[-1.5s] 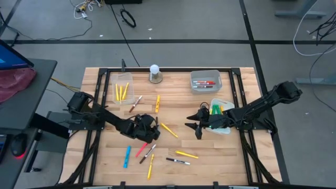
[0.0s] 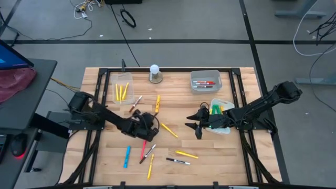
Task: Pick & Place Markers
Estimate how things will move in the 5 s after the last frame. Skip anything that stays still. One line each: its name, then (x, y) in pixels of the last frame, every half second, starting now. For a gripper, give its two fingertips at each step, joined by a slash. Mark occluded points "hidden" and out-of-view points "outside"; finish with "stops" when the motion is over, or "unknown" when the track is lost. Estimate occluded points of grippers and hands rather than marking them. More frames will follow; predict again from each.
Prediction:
dark-capped marker: (152, 120) (157, 124) (163, 127) (166, 130) hidden hidden hidden (205, 81) stops
robot's left gripper: (153, 117)/(154, 118) (169, 124)/(169, 125) (172, 125)/(172, 127) (171, 126)/(172, 130) (153, 118)/(158, 126) (157, 118)/(161, 125) (158, 119)/(162, 125) (158, 119)/(162, 125) (156, 118)/(159, 124) (150, 108)/(156, 113) (153, 106)/(159, 110)
robot's right gripper: (185, 124)/(187, 118) (175, 132)/(175, 124) (159, 138)/(159, 129) (159, 132)/(159, 131) (184, 108)/(184, 107) (205, 85)/(205, 84) (209, 86)/(210, 85) (209, 81)/(211, 78) (190, 95)/(191, 92) (183, 118)/(183, 116) (182, 119)/(183, 117)

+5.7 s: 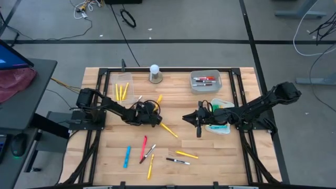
yellow-orange highlighter: (158, 103) (162, 107) (169, 114) (171, 117) (171, 118) (175, 117) (200, 109) (222, 106) (219, 114) stops
robot's left gripper: (153, 107)/(157, 109) (158, 110)/(159, 112) (165, 119)/(167, 122) (166, 119)/(167, 122) (166, 119)/(167, 122) (165, 119)/(167, 124) stops
robot's right gripper: (182, 119)/(183, 117) (182, 121)/(182, 119) (174, 125)/(175, 117) (171, 119)/(172, 113) (171, 119)/(172, 114) (172, 119)/(173, 117) (199, 108)/(200, 107) (222, 107)/(223, 106) (219, 114)/(220, 113) (215, 112)/(218, 109) (207, 106)/(210, 103)

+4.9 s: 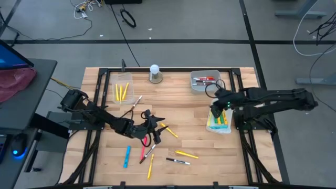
brown-capped marker: (135, 104) (135, 104) (135, 104) (135, 104) (135, 104) (136, 105) (140, 110) (151, 118) (161, 127) (163, 130) hidden
robot's left gripper: (165, 119)/(168, 126) (145, 117)/(150, 123) (127, 115)/(134, 118) (129, 110)/(135, 112) (130, 107)/(135, 110) (131, 109)/(134, 110) (133, 112)/(134, 112) (146, 123)/(146, 124) (156, 129)/(156, 130) (157, 130)/(158, 132) (158, 127)/(159, 131)
robot's right gripper: (210, 107)/(213, 104) (193, 115)/(193, 111) (185, 125)/(185, 121) (184, 124)/(184, 120) (184, 124)/(184, 120) (184, 124)/(184, 120) (184, 124)/(184, 120) (180, 127)/(181, 123) (168, 133)/(167, 126) (166, 132)/(166, 127) (170, 126)/(171, 125)

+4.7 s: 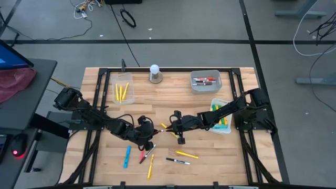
brown-capped marker: (163, 131) hidden hidden hidden (204, 90) stops
white plastic tub of highlighters: (220, 116) (219, 115) (219, 113) (218, 112) (220, 113) (221, 114) (226, 115) (226, 116) (226, 116) (226, 118) (226, 120)
robot's left gripper: (157, 130)/(158, 132) (157, 125)/(160, 132) (157, 123)/(160, 130) stops
robot's right gripper: (166, 131)/(166, 129) (179, 113)/(179, 113) (208, 85)/(208, 85) (206, 85)/(206, 84) (206, 81)/(207, 75) (201, 111)/(202, 108) (212, 126)/(212, 125) (221, 121)/(221, 121) (226, 123)/(226, 123) (227, 134)/(227, 134) (217, 120)/(217, 120)

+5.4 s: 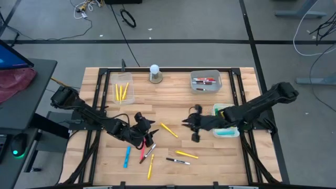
slim yellow marker: (169, 130) (169, 130) (169, 130) (170, 130) (167, 128) (167, 131) (166, 130) hidden hidden (120, 93) (119, 93)
robot's left gripper: (155, 122)/(159, 129) (147, 127)/(151, 135) (147, 122)/(151, 129) (157, 128)/(159, 136) (162, 125)/(162, 133) (162, 128)/(162, 131) (162, 130)/(162, 132) (136, 109)/(137, 111) (114, 98)/(116, 99) (117, 90)/(119, 92) (116, 86)/(122, 89)
robot's right gripper: (182, 124)/(183, 121) (175, 136)/(175, 129) (176, 134)/(176, 131) (175, 129)/(175, 129) (173, 130)/(173, 129) (173, 131)/(173, 131) (173, 131)/(173, 130) (176, 125)/(177, 121) (174, 126)/(175, 122) stops

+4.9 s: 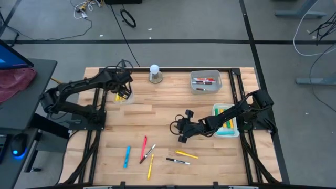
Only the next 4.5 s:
black-capped marker: (178, 161) (178, 161) (178, 161) (178, 161) (178, 161) (178, 160) (177, 158) (188, 125) (203, 84) hidden
robot's left gripper: (115, 88)/(120, 91) (132, 92)/(137, 97) (151, 126)/(153, 133) (160, 136)/(162, 143) (158, 147)/(159, 155) (158, 144)/(160, 152) (158, 145)/(159, 153) (158, 144)/(159, 152) (158, 139)/(160, 147) (158, 139)/(160, 146)
robot's right gripper: (175, 126)/(176, 122) (178, 135)/(178, 128) (185, 148)/(184, 141) (192, 172)/(189, 165) (182, 168)/(181, 161) (183, 163)/(183, 159) (182, 162)/(182, 161) (190, 122)/(190, 121) (213, 89)/(213, 89) (209, 81)/(208, 80)

